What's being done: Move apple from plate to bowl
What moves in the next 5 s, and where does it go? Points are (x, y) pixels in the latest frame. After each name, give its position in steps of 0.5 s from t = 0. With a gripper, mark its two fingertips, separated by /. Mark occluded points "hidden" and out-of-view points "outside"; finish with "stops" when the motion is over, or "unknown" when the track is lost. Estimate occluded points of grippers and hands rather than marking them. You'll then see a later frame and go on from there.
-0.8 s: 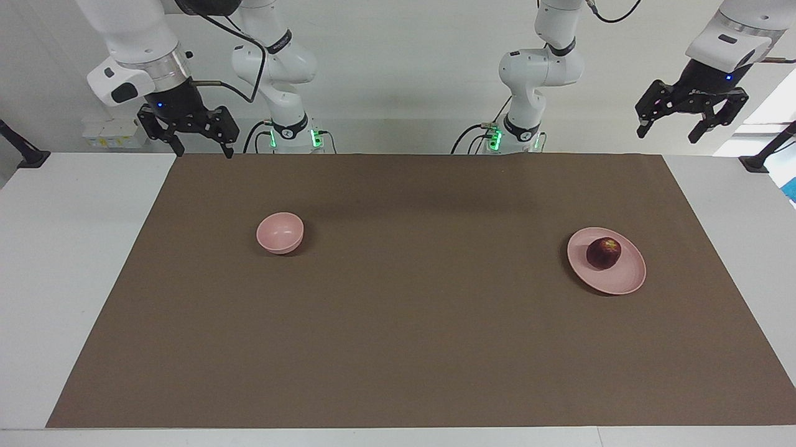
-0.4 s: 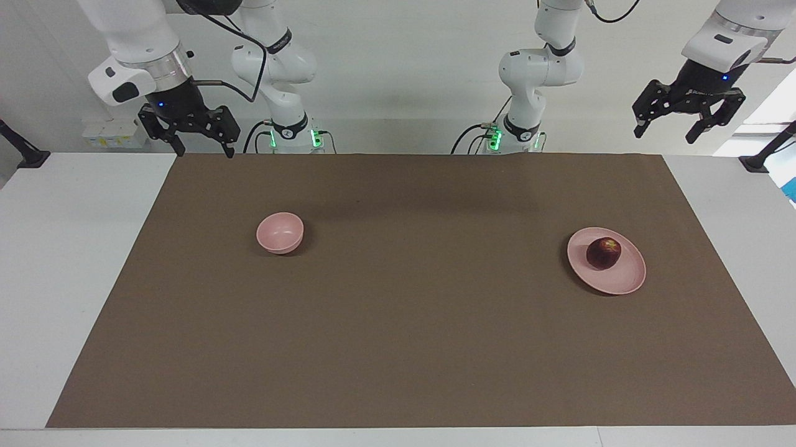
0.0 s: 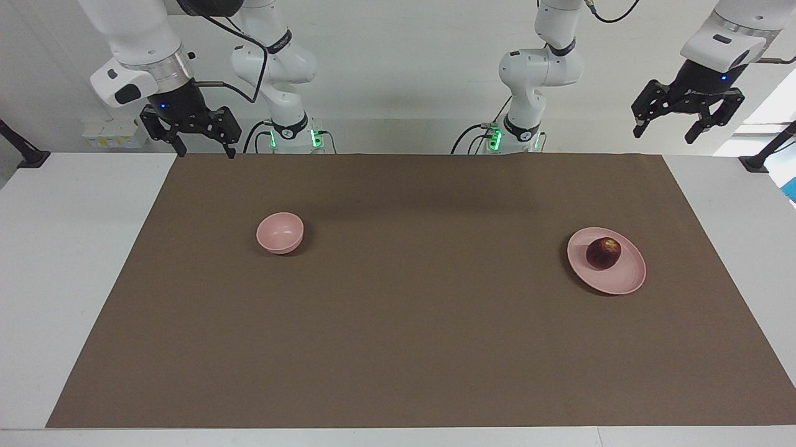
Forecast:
dark red apple: (603, 252) (603, 252) (603, 252) (603, 252) (603, 252) (603, 252) (603, 250) (587, 241) (529, 234) (476, 229) (453, 222)
robot's left gripper: (639, 135)/(688, 139) (640, 135)/(688, 139) (643, 139)/(692, 144) (631, 192)/(676, 196) (612, 230)/(652, 234) (597, 258)/(632, 261) (595, 260)/(622, 262) (585, 246)/(609, 249) (517, 242)/(538, 246) (464, 234)/(482, 240) (444, 227)/(461, 234)
robot's right gripper: (186, 154)/(231, 155) (189, 156)/(234, 157) (198, 157)/(243, 158) (217, 163)/(261, 163) (253, 180)/(295, 181) (287, 191)/(326, 194) (316, 198)/(353, 203) (345, 193)/(377, 201) (382, 189)/(406, 206) (414, 197)/(431, 220) (419, 205)/(432, 231)

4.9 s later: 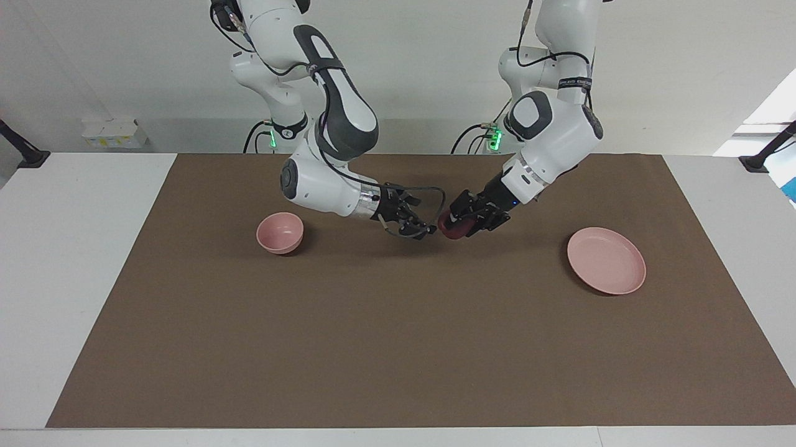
dark red apple: (455, 223) (441, 217) (432, 213) (430, 212) (417, 214) (398, 217) (379, 219) (340, 227) (293, 235) (281, 231) (278, 230)
robot's left gripper: (446, 229)/(464, 235) (430, 220)/(448, 228) (426, 219)/(444, 227) (424, 218)/(442, 226) (421, 216)/(440, 225) (426, 194)/(452, 209) (484, 213)/(517, 223) (541, 216)/(582, 223) (587, 183)/(633, 187) (603, 160)/(650, 163) (608, 143)/(654, 145)
robot's right gripper: (419, 204)/(434, 229) (419, 207)/(432, 233) (428, 202)/(442, 227) (432, 204)/(443, 225) (429, 203)/(440, 223) (403, 210)/(413, 230) (374, 214)/(389, 231) (333, 224)/(354, 236) (273, 235)/(297, 242) (271, 228)/(295, 233) (262, 227)/(296, 231)

